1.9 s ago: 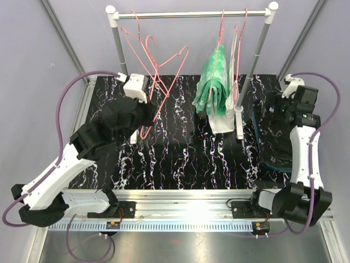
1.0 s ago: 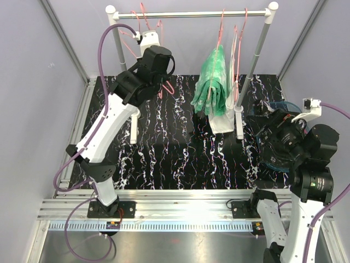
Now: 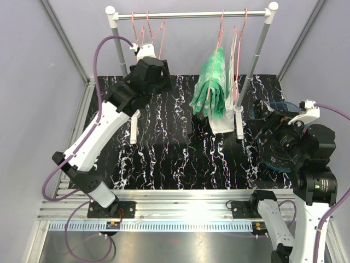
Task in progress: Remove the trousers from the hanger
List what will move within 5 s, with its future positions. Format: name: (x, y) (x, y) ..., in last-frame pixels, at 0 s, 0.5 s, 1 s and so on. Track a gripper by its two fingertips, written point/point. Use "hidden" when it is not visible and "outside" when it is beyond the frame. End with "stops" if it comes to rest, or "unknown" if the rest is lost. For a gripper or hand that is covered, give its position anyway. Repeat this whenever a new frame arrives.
green tie-dye trousers: (210, 85) (211, 82) (211, 84) (212, 83) (213, 81) (207, 79) (194, 77) (171, 98) (169, 111) (169, 112) (175, 111)
pink wire hanger: (216, 58) (216, 58) (215, 58) (215, 57) (214, 55) (208, 51) (187, 48) (165, 63) (158, 74) (162, 75) (164, 75)
robot's left gripper: (148, 83)/(166, 80) (153, 78)/(176, 80) (192, 79)/(213, 85) (202, 71)/(215, 75) (207, 73)/(207, 73) (202, 67)/(202, 67) (183, 65)/(184, 65) (156, 87)/(156, 87) (161, 96)/(161, 96) (165, 98)/(165, 98) (166, 97)/(166, 97)
robot's right gripper: (249, 120)/(268, 124) (251, 125)/(269, 129) (247, 132)/(263, 135) (243, 135)/(258, 137) (241, 138)/(257, 138) (241, 139)/(258, 138) (230, 132)/(246, 127) (206, 122)/(223, 110) (166, 125)/(185, 108) (164, 121)/(182, 105) (168, 125)/(183, 108)

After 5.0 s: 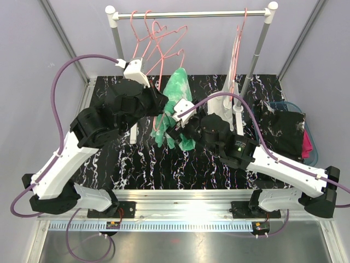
green tie-dye trousers: (175, 111) (170, 108) (170, 106) (175, 107) (181, 110) (185, 101) (194, 78) (213, 71) (262, 89) (308, 104) (318, 135)
pink wire hanger: (165, 75) (163, 73) (164, 72) (166, 72) (172, 76) (172, 74) (171, 73) (162, 87) (154, 90) (157, 93) (166, 101)
robot's left gripper: (166, 97)/(166, 97) (166, 95)/(166, 95) (168, 95)/(168, 95) (171, 96)/(171, 96) (174, 98)/(174, 98) (171, 100)/(171, 100) (166, 97)/(166, 97) (160, 109)/(160, 109) (151, 113)/(151, 113) (152, 114)/(152, 114) (162, 122)/(162, 122)
robot's right gripper: (168, 125)/(183, 108) (176, 125)/(190, 107) (169, 123)/(183, 106) (172, 111)/(185, 94) (179, 100)/(180, 98) (188, 81)/(190, 79) (209, 46)/(211, 44) (246, 24)/(249, 23) (307, 37)/(311, 36) (320, 74)/(323, 74) (344, 116)/(346, 116)

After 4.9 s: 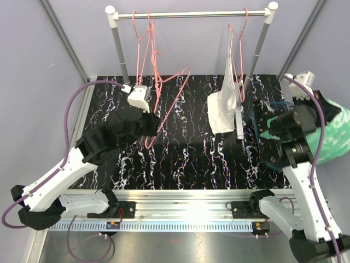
green tie-dye trousers: (318, 131) (317, 155) (297, 137) (289, 135) (286, 136) (283, 136) stops
pink wire hanger: (165, 100) (173, 110) (165, 109) (161, 109) (157, 107) (157, 103) (156, 99) (157, 84) (165, 64) (159, 53) (163, 56)
robot's left gripper: (160, 119)/(160, 119) (167, 129)/(167, 130) (156, 130)/(156, 130) (154, 132)/(154, 132) (150, 128)/(151, 128) (150, 124)/(151, 125) (149, 122)/(149, 122) (154, 107)/(154, 107) (162, 85)/(162, 85) (159, 73)/(159, 73) (148, 75)/(168, 74)
robot's right gripper: (338, 109)/(341, 109) (328, 124)/(330, 124) (293, 101)/(294, 101) (262, 119)/(271, 117) (263, 104)/(283, 110) (267, 129)/(279, 144) (269, 127)/(281, 141) (276, 107)/(294, 121) (254, 117)/(270, 125) (244, 121)/(259, 125) (246, 126)/(266, 127)

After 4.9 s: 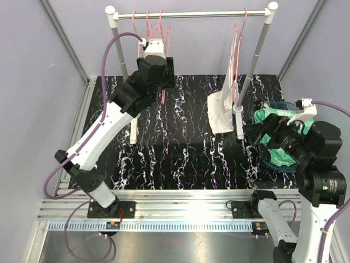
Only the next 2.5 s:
robot's left gripper: (152, 75)/(169, 74) (101, 91)/(127, 87) (67, 135)/(92, 126) (56, 155)/(81, 145) (70, 150)/(94, 143) (74, 147)/(98, 141)
robot's right gripper: (245, 126)/(263, 127) (264, 126)/(289, 126) (268, 137)/(293, 139) (279, 150)/(306, 151) (269, 149)/(295, 151) (264, 145)/(289, 146)

